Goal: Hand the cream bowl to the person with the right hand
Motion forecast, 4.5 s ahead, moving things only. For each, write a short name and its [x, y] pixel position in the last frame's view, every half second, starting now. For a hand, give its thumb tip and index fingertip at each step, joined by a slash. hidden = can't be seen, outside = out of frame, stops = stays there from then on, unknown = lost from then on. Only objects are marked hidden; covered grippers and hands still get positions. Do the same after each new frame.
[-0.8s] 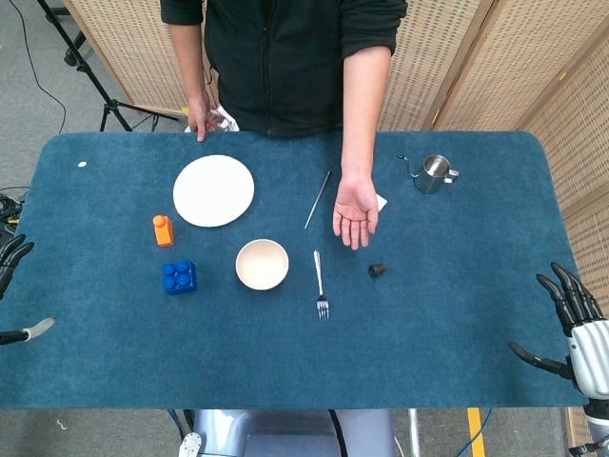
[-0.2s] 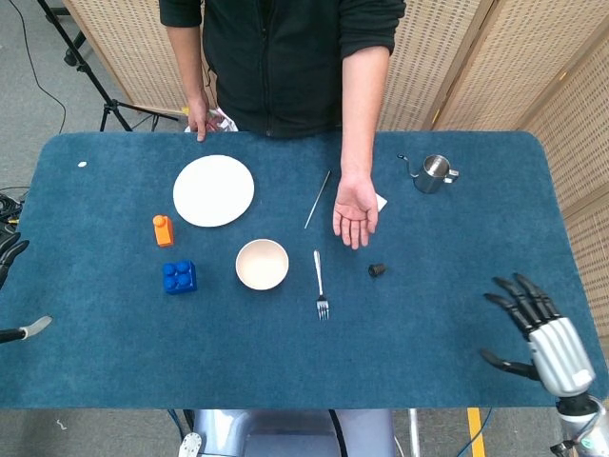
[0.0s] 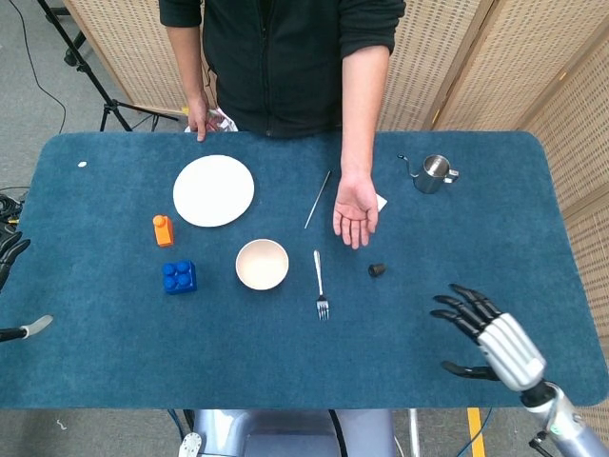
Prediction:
cream bowl: [262, 264] [262, 264] [262, 264] [262, 264] [262, 264] [263, 263] [298, 235] [339, 211] [346, 217] [348, 220]
left robot hand: [52, 317]/[30, 241] [52, 310]/[29, 234] [51, 309]/[28, 231] [48, 304]/[24, 227] [45, 298]/[19, 220] [50, 297]/[25, 220] [55, 301]/[33, 225] stops
right robot hand: [442, 364]/[430, 312] [366, 351]/[344, 312] [316, 329]/[294, 294] [283, 308]/[262, 281] [277, 293]/[261, 275] [276, 291]/[262, 276] [308, 269]/[296, 254] [346, 250]/[335, 232] [355, 259]/[336, 227] [397, 269]/[381, 213]

